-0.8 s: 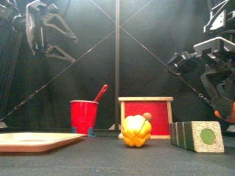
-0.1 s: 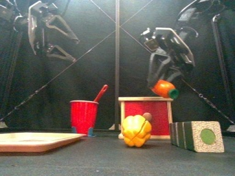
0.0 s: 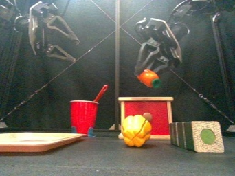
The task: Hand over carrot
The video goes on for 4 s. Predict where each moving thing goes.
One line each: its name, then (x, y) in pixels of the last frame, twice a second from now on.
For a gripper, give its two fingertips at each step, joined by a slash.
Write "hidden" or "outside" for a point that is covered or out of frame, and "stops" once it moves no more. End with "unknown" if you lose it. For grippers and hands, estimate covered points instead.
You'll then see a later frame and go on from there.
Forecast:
orange toy carrot: (148, 78) (137, 52) (141, 48) (138, 48) (128, 50) (123, 51) (122, 53) (121, 54) (121, 55)
left gripper: (79, 42)/(75, 60) (86, 35)/(84, 54) (120, 32)/(110, 50) (134, 45)/(117, 58) (132, 46)/(117, 60) (131, 48)/(117, 60) (129, 50)/(117, 59) (127, 53)/(117, 58) (127, 54)/(117, 59)
right gripper: (137, 75)/(146, 75) (129, 46)/(137, 51) (133, 41)/(139, 47) (133, 40)/(138, 47) (123, 42)/(128, 49) (118, 44)/(123, 50) (117, 45)/(123, 51) (117, 43)/(123, 52) (116, 35)/(125, 54)

